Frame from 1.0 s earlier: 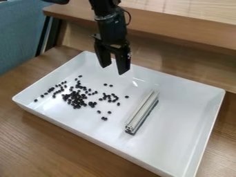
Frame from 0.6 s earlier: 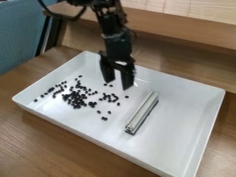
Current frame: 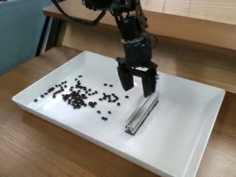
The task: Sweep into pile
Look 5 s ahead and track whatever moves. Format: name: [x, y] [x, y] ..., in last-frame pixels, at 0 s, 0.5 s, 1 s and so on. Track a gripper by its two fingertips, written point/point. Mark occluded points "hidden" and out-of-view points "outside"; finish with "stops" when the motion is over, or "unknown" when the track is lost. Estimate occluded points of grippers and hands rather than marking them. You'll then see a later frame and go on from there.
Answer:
silver aluminum bar: [142, 112] [142, 112] [142, 112] [142, 112] [141, 114] [139, 116] [134, 115] [126, 110] [112, 102] [97, 97] [89, 93]
small black beans: [80, 96] [80, 96] [80, 96] [80, 96] [80, 96] [80, 96] [80, 96] [79, 96] [77, 94] [74, 93] [69, 92]
black robot gripper: [129, 89]/[148, 96] [133, 96]/[154, 104] [135, 106]/[155, 114] [135, 112]/[151, 120] [135, 114]/[146, 122] [133, 116]/[143, 125] [127, 115]/[136, 124] [120, 110]/[129, 119] [107, 102]/[116, 110] [91, 96]/[100, 105] [84, 92]/[93, 101]

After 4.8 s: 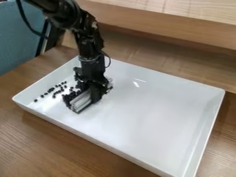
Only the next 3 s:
silver aluminum bar: [92, 95] [86, 91] [80, 89] [74, 87] [69, 86] stops
small black beans: [71, 92] [66, 92] [62, 92] [57, 93] [52, 94] stops
black robot gripper: [86, 94]/[96, 103] [80, 90]/[90, 98] [73, 88]/[84, 96] [63, 89]/[78, 97] [54, 90]/[73, 98] [58, 78]/[76, 83] [72, 63]/[89, 69]

